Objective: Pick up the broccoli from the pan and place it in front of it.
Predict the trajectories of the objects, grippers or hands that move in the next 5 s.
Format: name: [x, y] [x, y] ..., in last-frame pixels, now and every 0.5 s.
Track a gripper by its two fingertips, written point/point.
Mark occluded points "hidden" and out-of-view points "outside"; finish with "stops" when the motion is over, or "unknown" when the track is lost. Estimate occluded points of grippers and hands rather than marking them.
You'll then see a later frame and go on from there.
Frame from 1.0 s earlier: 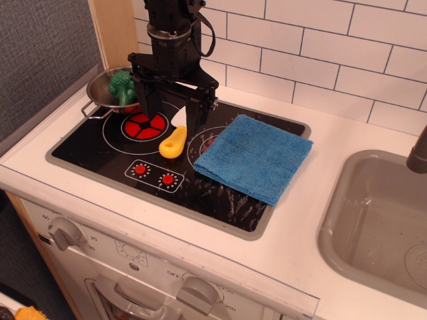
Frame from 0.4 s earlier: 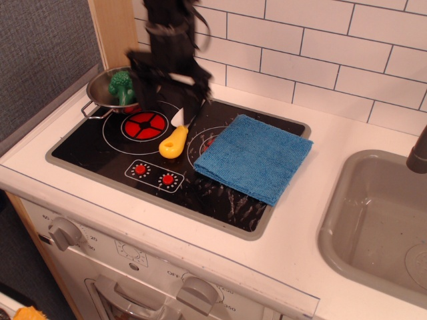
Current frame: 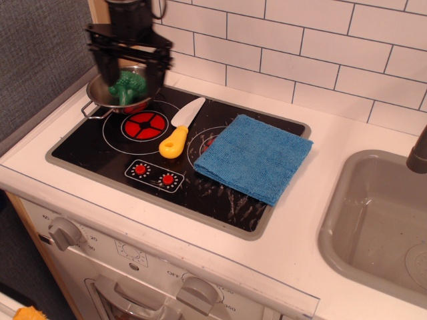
green toy broccoli: [127, 87] [127, 87] [127, 87] [117, 89] [124, 83] [118, 49] [106, 53] [100, 110] [104, 141] [102, 139] [103, 138]
black robot gripper: [111, 85]/[153, 95] [86, 93]/[129, 101] [79, 98]/[122, 104] [94, 108]/[132, 108] [109, 102]/[131, 104] [105, 78]/[125, 81] [90, 82]/[111, 86] [81, 135]/[102, 141] [69, 157]/[97, 164] [69, 155]/[113, 167] [81, 138]/[127, 154]

